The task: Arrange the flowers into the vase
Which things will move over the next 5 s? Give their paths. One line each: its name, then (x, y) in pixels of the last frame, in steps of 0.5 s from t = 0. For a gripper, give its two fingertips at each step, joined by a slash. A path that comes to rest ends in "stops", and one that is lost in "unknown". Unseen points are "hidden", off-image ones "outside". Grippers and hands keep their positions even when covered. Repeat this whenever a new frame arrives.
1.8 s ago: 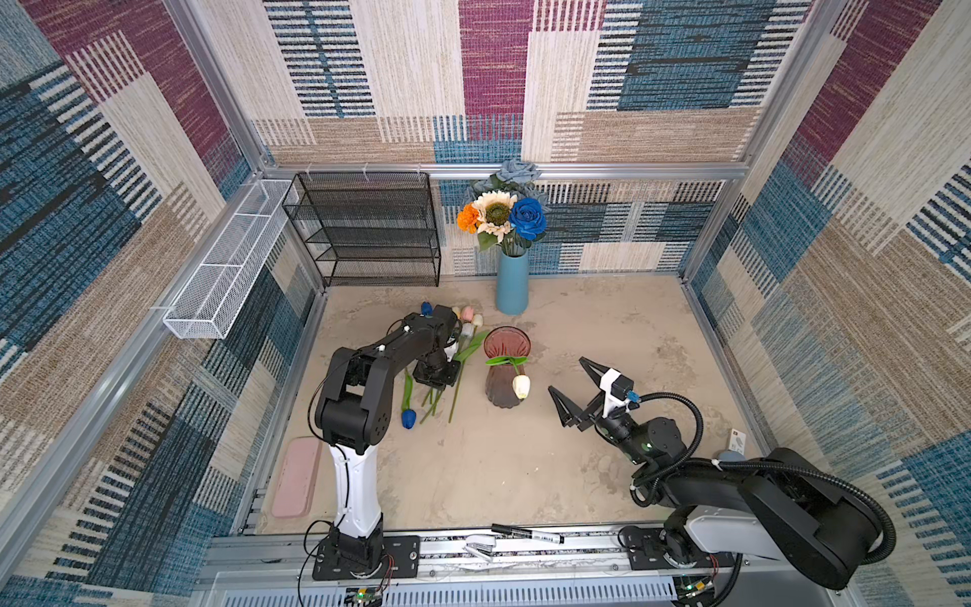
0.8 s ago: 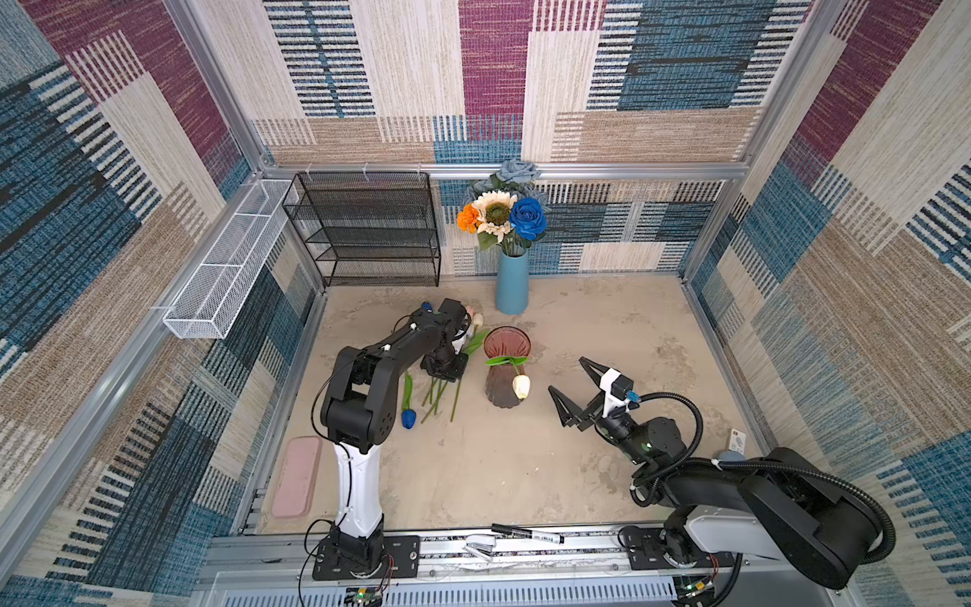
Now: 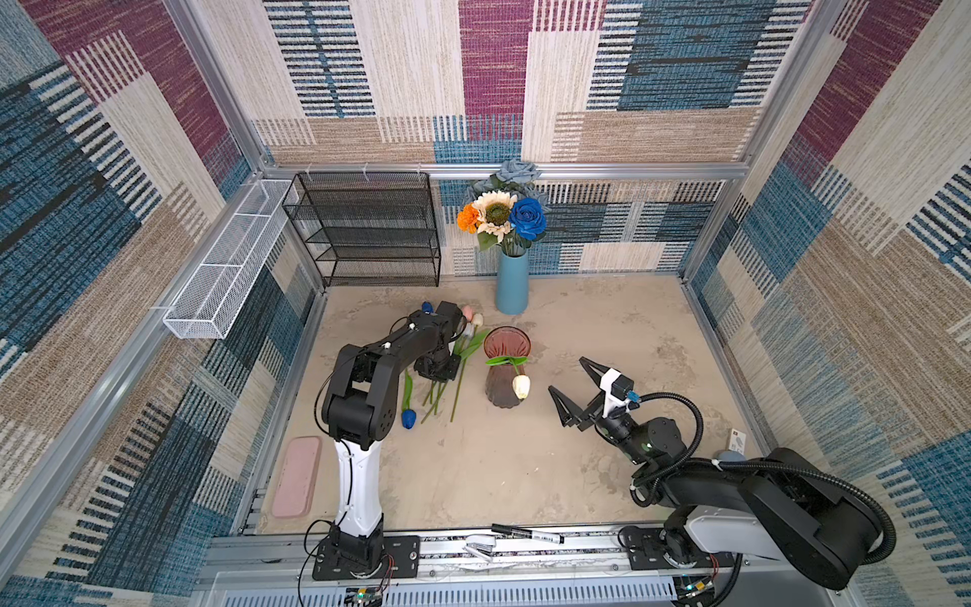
pale yellow tulip: (446, 364) (443, 347) (440, 329) (443, 307) (467, 282) (490, 281) (488, 300) (488, 316) (490, 331) (492, 343) (492, 343)
robot's left gripper: (437, 380)/(443, 381) (438, 376)/(439, 376) (434, 361)/(435, 361) (444, 350)/(446, 350) (476, 321)/(478, 322) (495, 317)/(496, 318) (494, 338)/(495, 339) (487, 340)/(492, 344) (465, 332)/(483, 347) (410, 335)/(433, 337) (417, 352)/(439, 353)

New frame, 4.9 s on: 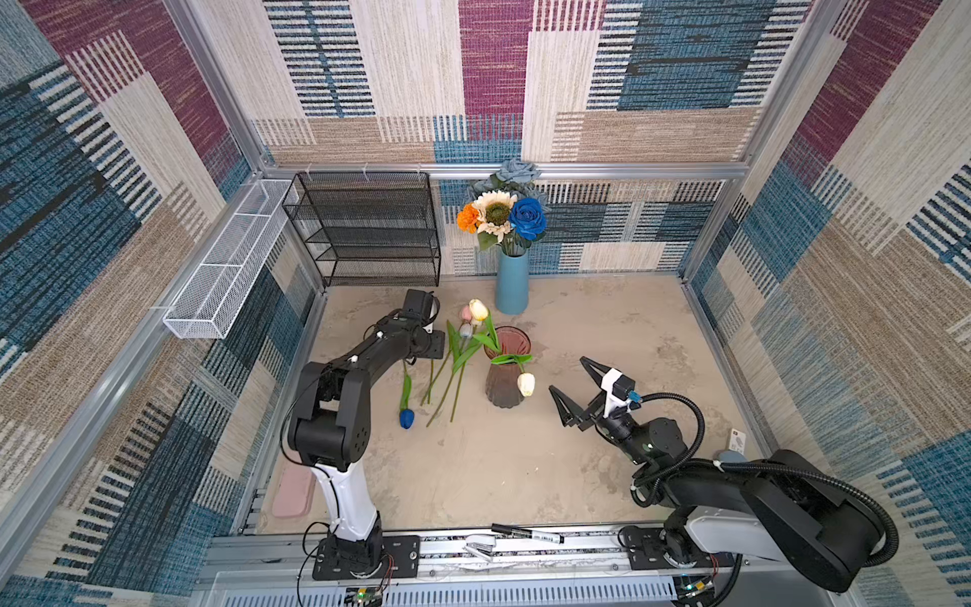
blue tulip: (429, 352) (429, 352) (425, 349) (419, 333) (430, 307) (470, 287) (517, 290) (514, 299) (513, 312) (519, 327) (520, 349)
robot's left gripper: (417, 346)/(439, 348) (421, 358)/(435, 359) (426, 357)/(427, 357) (419, 353)/(420, 353) (428, 324)/(429, 325) (475, 312)/(476, 313) (517, 305)/(518, 306) (513, 322)/(514, 322) (503, 323)/(513, 331) (502, 331)/(510, 338) (474, 325)/(484, 333)

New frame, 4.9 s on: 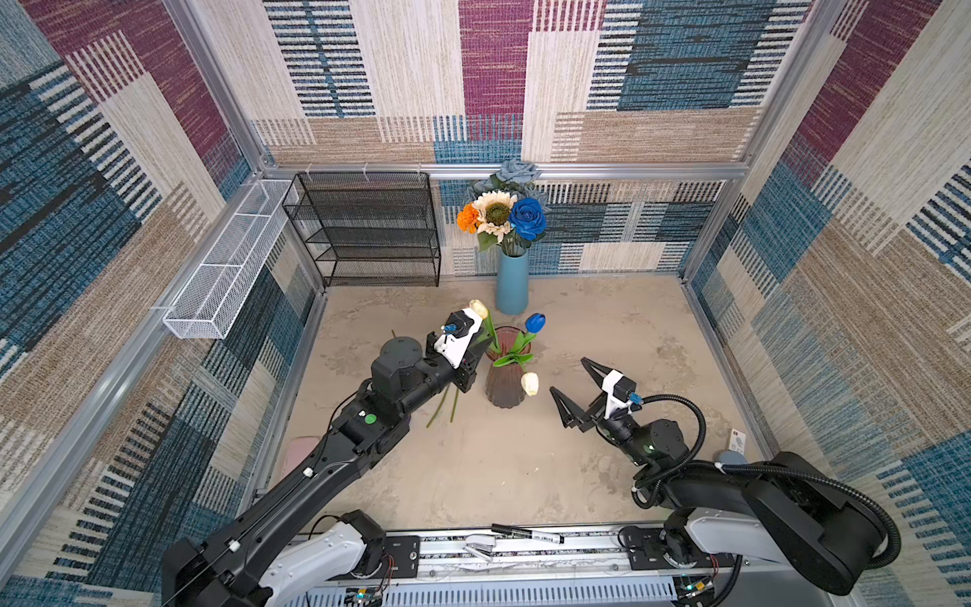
white tulip: (451, 370) (451, 370) (451, 370) (451, 370) (451, 370) (430, 350) (421, 302) (461, 289) (505, 290) (501, 310) (506, 341)
robot's left gripper: (483, 330)/(492, 338) (369, 313)/(383, 312) (405, 361)/(417, 359) (451, 375)/(460, 377) (447, 380)/(455, 383) (435, 365)/(436, 365) (415, 316)/(416, 316) (491, 302)/(491, 303) (509, 299)/(509, 300) (500, 322)/(501, 323) (491, 319)/(504, 329)

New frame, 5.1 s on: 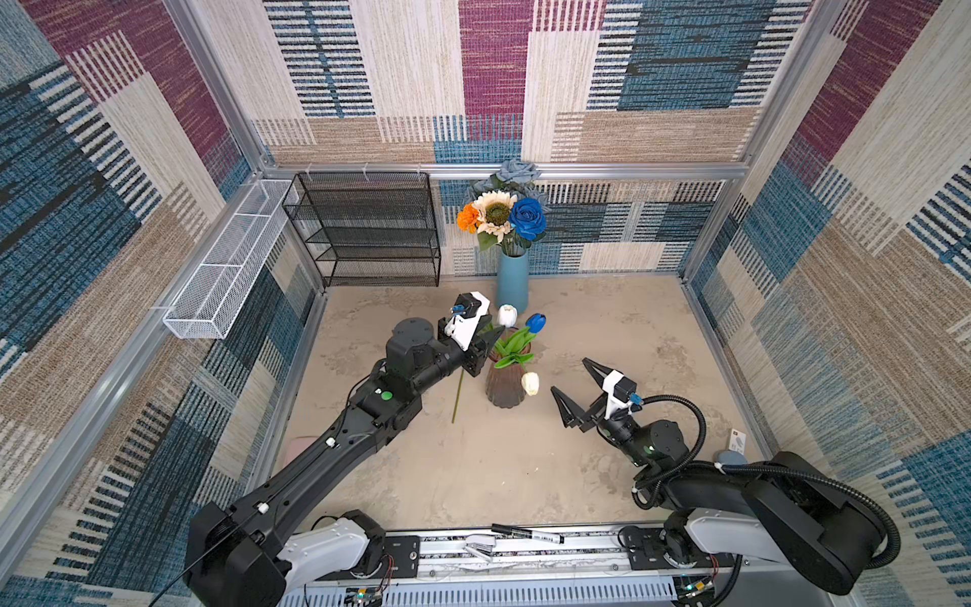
pink tulip: hidden (445, 354) (445, 354) (445, 354) (440, 356) (424, 338) (408, 312) (432, 285) (462, 278) (477, 285) (489, 287)
robot's left gripper: (491, 318)/(503, 328) (390, 317)/(419, 317) (417, 350)/(440, 352) (435, 357)/(451, 361) (442, 358)/(443, 359) (429, 349)/(430, 349) (405, 324)/(406, 324) (449, 304)/(450, 305) (495, 294)/(496, 295) (491, 311)/(492, 311) (492, 303)/(493, 304)

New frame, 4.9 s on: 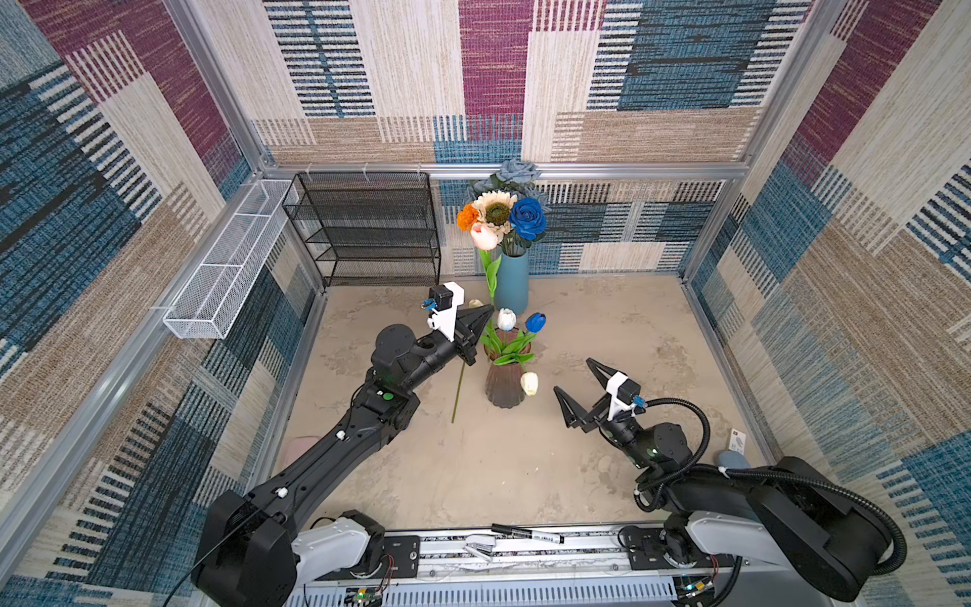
pink tulip: (490, 290) (491, 289) (492, 298) (494, 303) (494, 314) (505, 352) (499, 354) stops
cream tulip: (466, 366) (466, 366) (466, 366) (466, 366) (466, 366) (466, 366) (466, 366) (466, 366) (466, 366) (456, 363) (439, 358)
robot's left gripper: (492, 307)/(493, 308) (494, 304)/(495, 304) (493, 316)/(494, 317) (495, 319)/(496, 320) (494, 323)/(502, 329) (482, 319)/(497, 332) (397, 322)/(420, 322) (431, 358)/(450, 358) (450, 370)/(464, 371) (454, 369)/(458, 370) (437, 366)/(438, 366)

